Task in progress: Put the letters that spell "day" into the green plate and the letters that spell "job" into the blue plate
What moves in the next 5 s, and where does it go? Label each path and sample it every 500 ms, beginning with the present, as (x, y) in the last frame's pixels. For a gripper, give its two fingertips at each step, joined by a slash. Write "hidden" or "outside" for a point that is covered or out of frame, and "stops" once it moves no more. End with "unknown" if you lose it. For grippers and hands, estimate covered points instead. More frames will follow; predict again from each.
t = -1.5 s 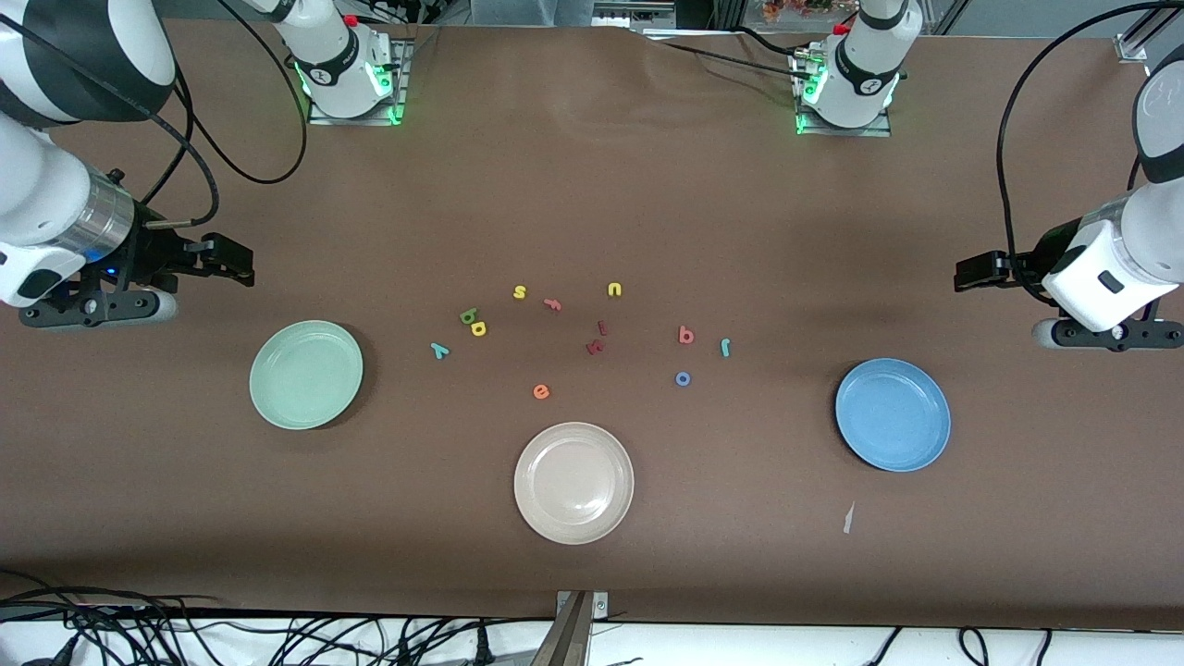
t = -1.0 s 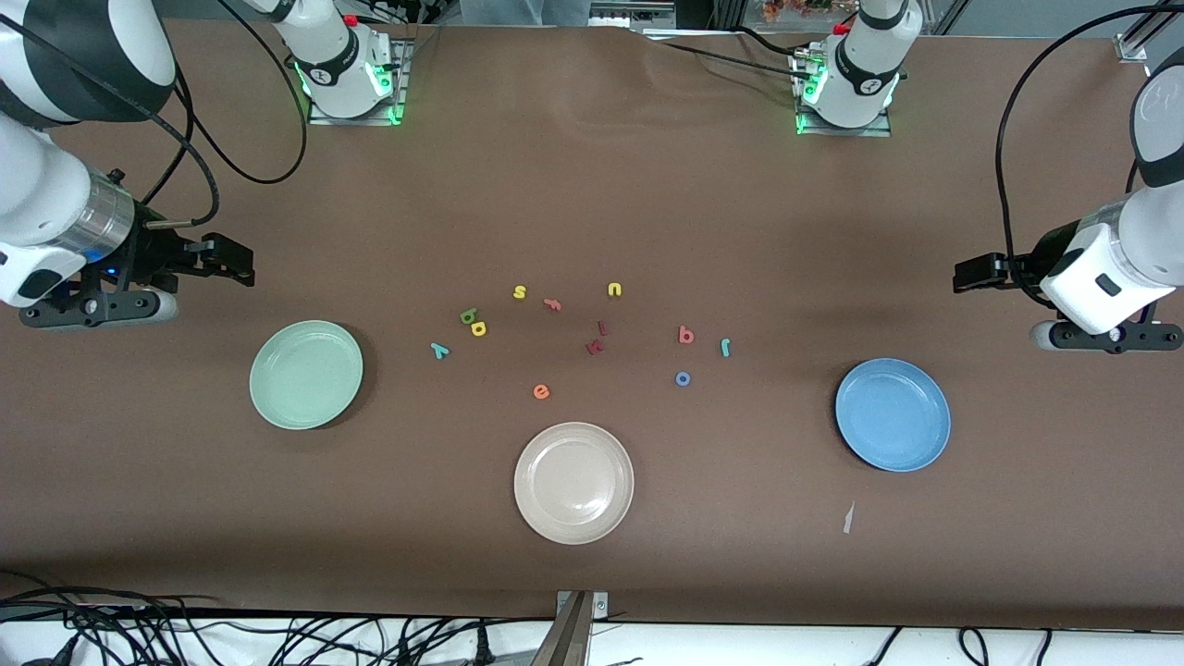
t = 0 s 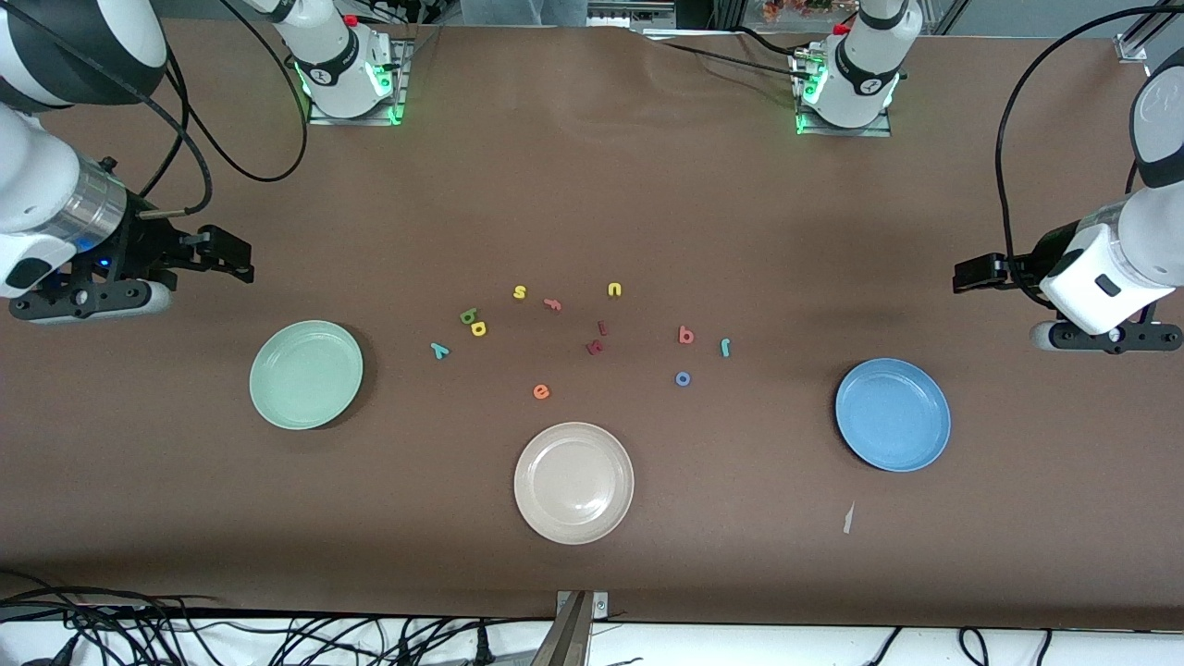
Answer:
robot's left gripper: (956, 281)/(1024, 280) (956, 282)/(1024, 281) (954, 291)/(1022, 290) (876, 316)/(941, 318) (740, 348)/(795, 344) (710, 351)/(758, 346) (703, 343)/(748, 338) (704, 329)/(745, 325) (702, 326)/(737, 323) stops
robot's right gripper: (179, 284)/(249, 276) (171, 277)/(242, 269) (175, 280)/(245, 270) (187, 283)/(257, 271) (195, 281)/(263, 267) (202, 290)/(270, 277) (199, 292)/(267, 279) (212, 301)/(279, 288) (282, 357)/(343, 341) (342, 367)/(396, 351) (388, 351)/(436, 332)

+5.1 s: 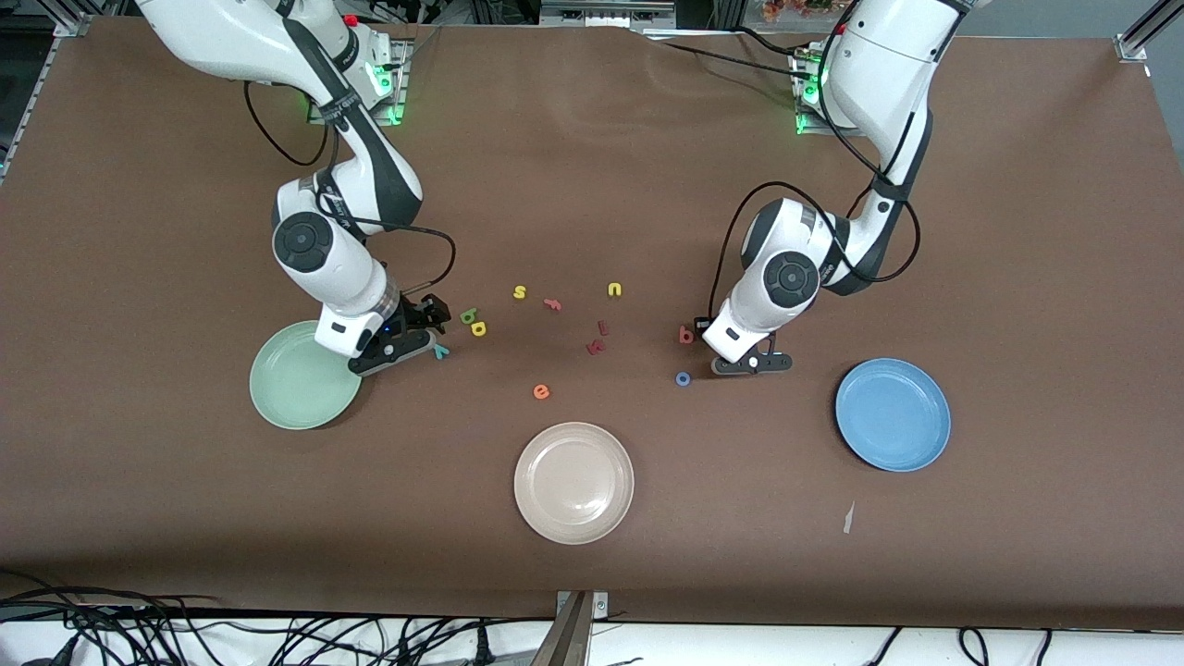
teal letter y: (440, 350) hidden hidden hidden (436, 356) (408, 366) (340, 370) (324, 376) hidden (324, 376) (324, 376)
robot's left gripper: (707, 331)/(729, 329) (715, 333)/(725, 332) (722, 333)/(722, 333) (728, 338)/(728, 338) (732, 343)/(736, 343) (715, 335)/(752, 348) (722, 323)/(751, 362) (720, 323)/(744, 365) (720, 323)/(743, 364) (722, 326)/(740, 360) (726, 337)/(737, 356)
robot's right gripper: (393, 350)/(440, 330) (408, 361)/(451, 339) (415, 361)/(453, 342) (426, 357)/(444, 347) (432, 354)/(439, 350) (403, 361)/(411, 357) (317, 365)/(324, 362) (305, 368)/(339, 352) (400, 345)/(436, 335) (449, 337)/(484, 330) (461, 341)/(495, 334)

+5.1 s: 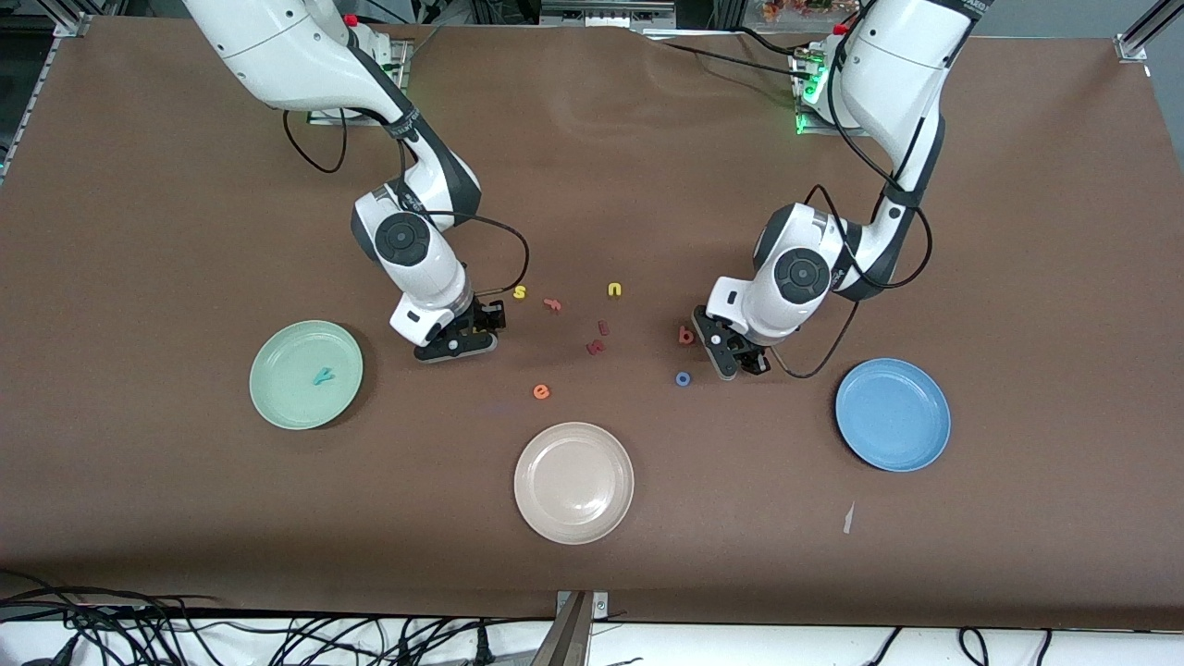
robot's left gripper: (728, 341)/(734, 353) (737, 346)/(741, 353) (832, 354)/(838, 360) (878, 368)/(884, 373) (860, 382)/(892, 399) (759, 365)/(809, 366) (686, 344)/(735, 340) (660, 323)/(707, 324) stops
robot's right gripper: (462, 339)/(494, 333) (468, 335)/(495, 330) (475, 335)/(489, 332) (415, 353)/(429, 349) (310, 371)/(328, 363) (347, 361)/(387, 349) (418, 336)/(456, 333) (457, 324)/(494, 321) (455, 323)/(490, 320) (466, 323)/(479, 321) (427, 336)/(441, 334)

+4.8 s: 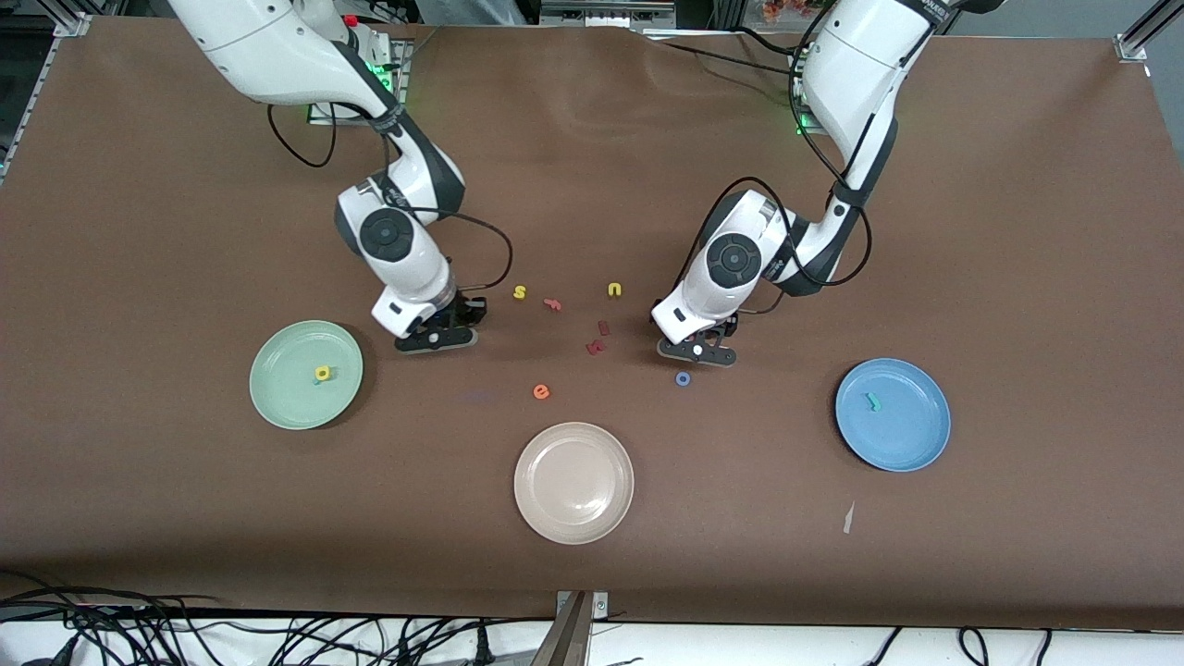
robot's left gripper: (662, 322)/(705, 328) (673, 325)/(692, 328) (675, 325)/(688, 328) (745, 354)/(759, 359) (836, 381)/(849, 388) (861, 388)/(892, 402) (758, 384)/(808, 396) (706, 392)/(756, 393) (669, 379)/(717, 377) (666, 381)/(711, 379) (662, 375)/(702, 373)
robot's right gripper: (455, 329)/(468, 327) (349, 352)/(363, 347) (304, 360)/(332, 349) (296, 365)/(339, 350) (256, 342)/(314, 330) (181, 267)/(252, 255) (166, 257)/(238, 246) (162, 258)/(234, 247) stops

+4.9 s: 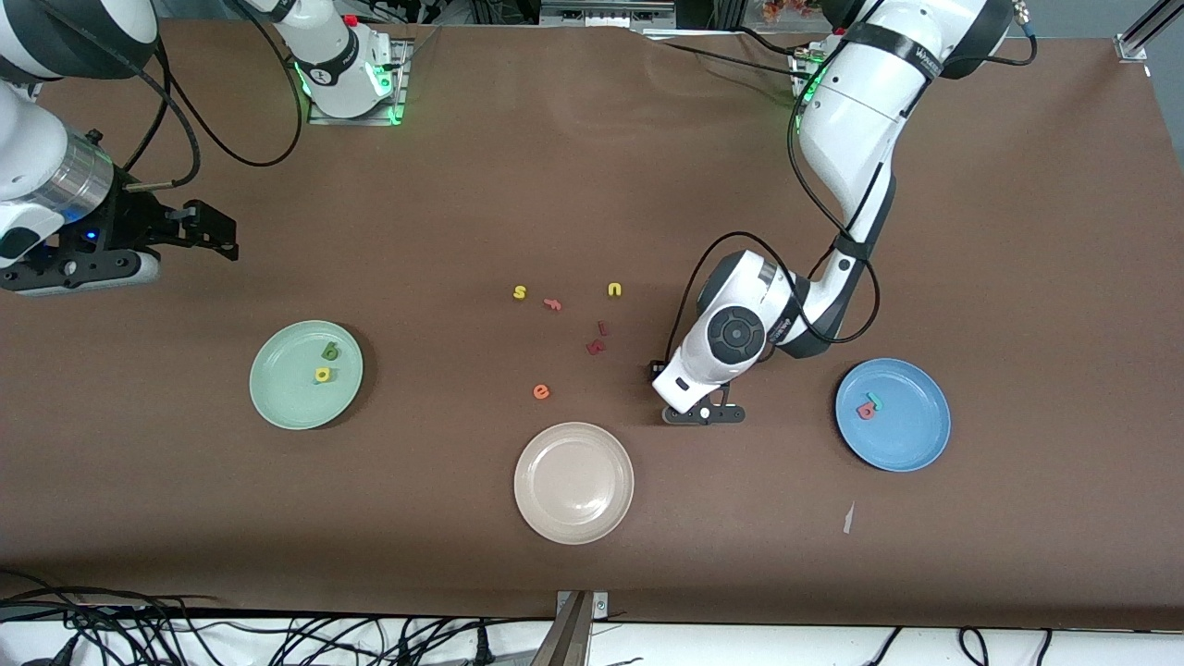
robot's left gripper: (661, 375)/(702, 374) (670, 375)/(695, 375) (677, 377)/(691, 376) (770, 395)/(785, 398) (849, 403)/(863, 409) (869, 401)/(896, 413) (877, 399)/(931, 414) (889, 383)/(950, 389) (944, 299)/(1017, 305) (968, 267)/(1039, 269) (972, 269)/(1044, 271)

